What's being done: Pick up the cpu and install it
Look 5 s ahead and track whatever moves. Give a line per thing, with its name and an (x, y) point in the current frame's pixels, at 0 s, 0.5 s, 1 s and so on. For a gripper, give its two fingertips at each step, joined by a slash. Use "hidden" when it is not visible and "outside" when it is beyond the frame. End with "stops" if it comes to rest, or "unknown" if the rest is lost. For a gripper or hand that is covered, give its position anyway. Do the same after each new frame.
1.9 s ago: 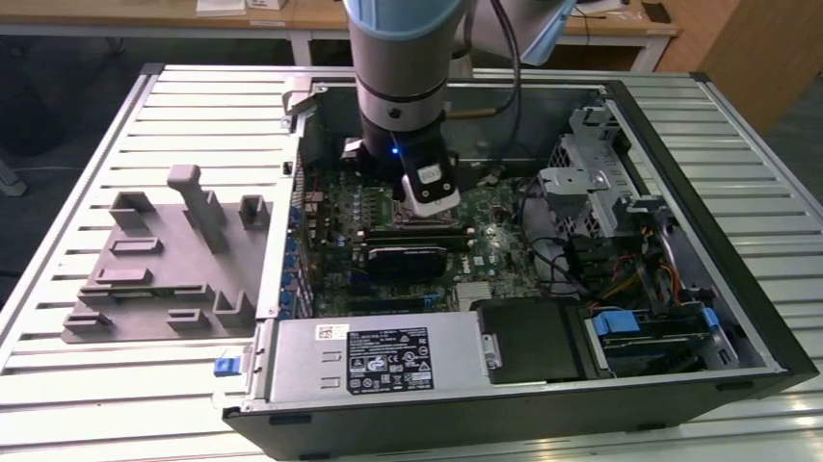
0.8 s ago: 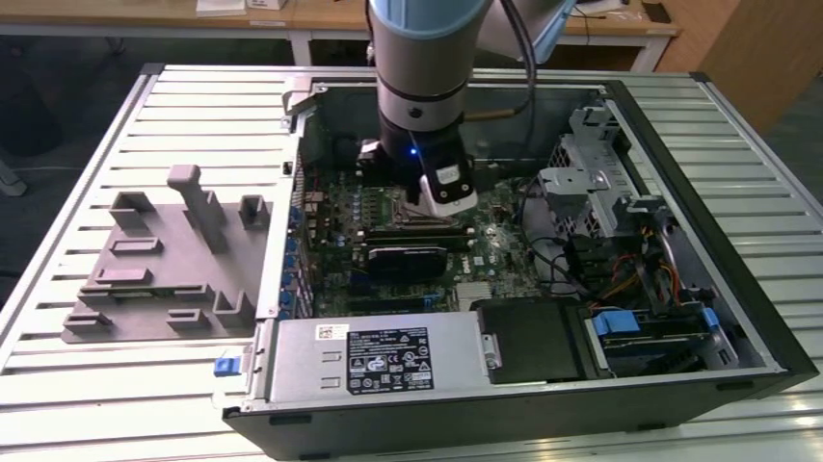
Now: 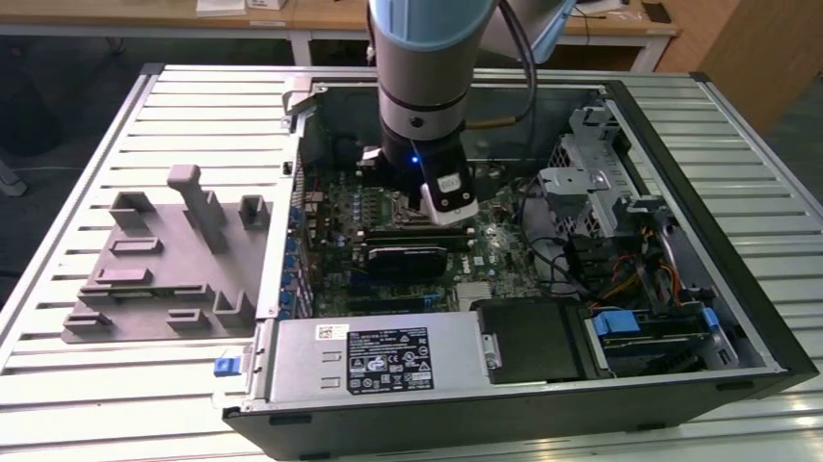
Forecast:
gripper: (416, 207)/(415, 207) (415, 211)/(415, 211) (411, 214)/(410, 214) (407, 218)/(406, 218) (404, 221)/(403, 221) (402, 223)/(401, 223) (398, 223)/(397, 223) stops

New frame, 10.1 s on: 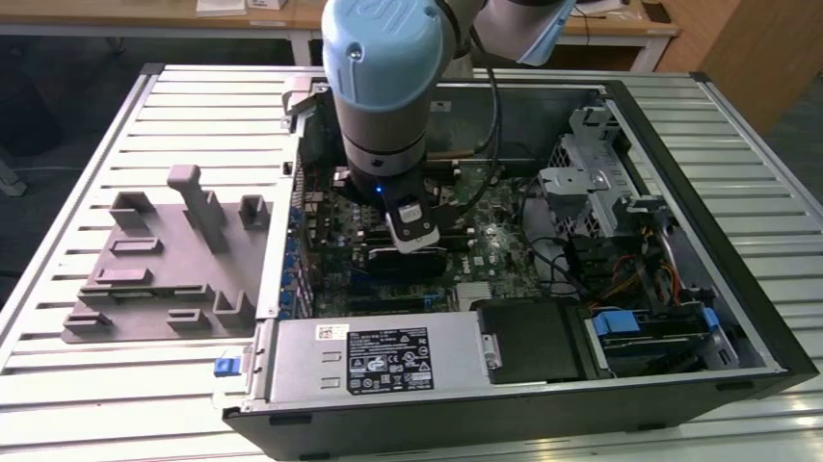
gripper: (388, 218)/(388, 218) (389, 221)/(389, 221) (394, 223)/(394, 223) (398, 223)/(398, 223) (400, 221)/(399, 221) (401, 218)/(401, 218) (402, 213)/(402, 213) (408, 209)/(408, 209) (418, 209)/(418, 209) stops

